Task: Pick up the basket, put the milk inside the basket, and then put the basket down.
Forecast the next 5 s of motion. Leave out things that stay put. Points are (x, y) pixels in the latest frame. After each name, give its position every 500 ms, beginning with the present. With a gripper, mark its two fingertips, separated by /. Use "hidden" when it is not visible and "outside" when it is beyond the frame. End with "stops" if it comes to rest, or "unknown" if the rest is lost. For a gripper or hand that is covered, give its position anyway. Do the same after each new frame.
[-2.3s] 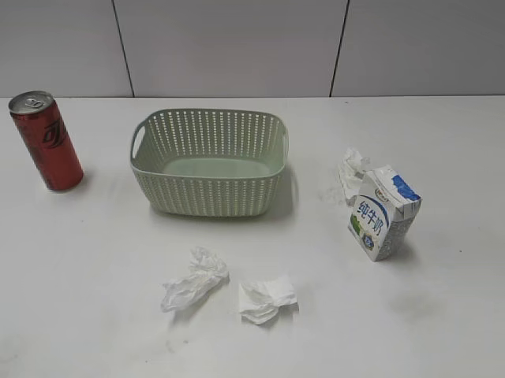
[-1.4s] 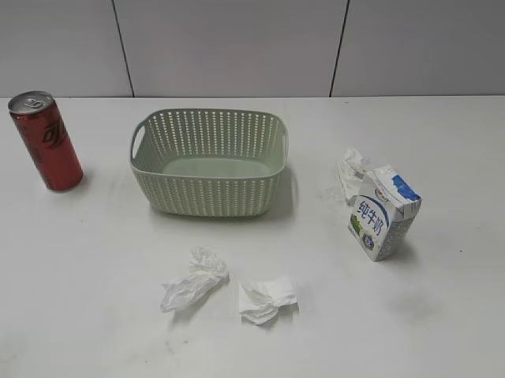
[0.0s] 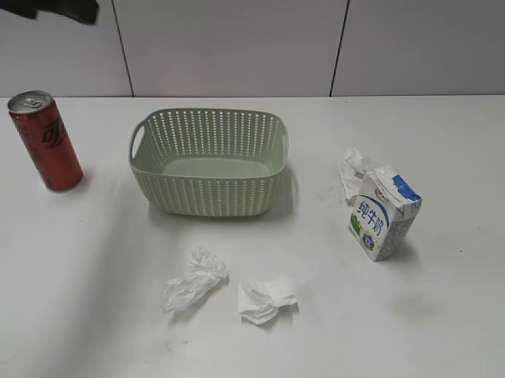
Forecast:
green plastic basket: (209, 162) (209, 162) (208, 166) (206, 150) (206, 136) (205, 137) stops
white and blue milk carton: (384, 213) (384, 213) (384, 213) (384, 213) (384, 213) (384, 213) (384, 213) (384, 213) (384, 213) (381, 157) (360, 111)
left gripper: (33, 19)/(92, 24) (93, 107)/(138, 111) (133, 156)/(158, 161) (132, 141)/(151, 145) (129, 132)/(148, 136) (129, 133)/(148, 137) stops
right gripper: outside outside outside outside outside outside (430, 175)/(438, 160) (376, 218)/(411, 206) (374, 238)/(405, 222) (373, 179)/(405, 162) (352, 129)/(386, 110)

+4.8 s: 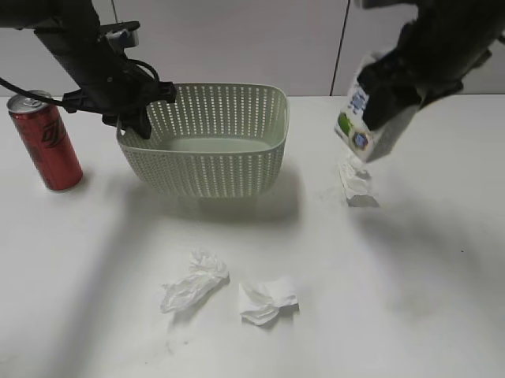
green plastic basket: (204, 140) (203, 143) (202, 145) (202, 146) (204, 145) (207, 146) (209, 155) (210, 164) stops
white and blue milk carton: (377, 108) (322, 117) (267, 127) (236, 132) (236, 129) (239, 130) (240, 141) (241, 151) stops
left gripper: (128, 135)/(147, 139) (127, 136)/(146, 140) (126, 137)/(145, 141) (125, 137)/(144, 141) (127, 137)/(146, 141) (123, 130)/(148, 132) (106, 116)/(144, 115) (89, 102)/(140, 97) (45, 67)/(107, 67) outside outside
right gripper: (370, 129)/(405, 109) (314, 128)/(345, 111) (257, 127)/(285, 112) (264, 81)/(282, 70) (316, 20)/(324, 12) outside outside outside outside outside outside

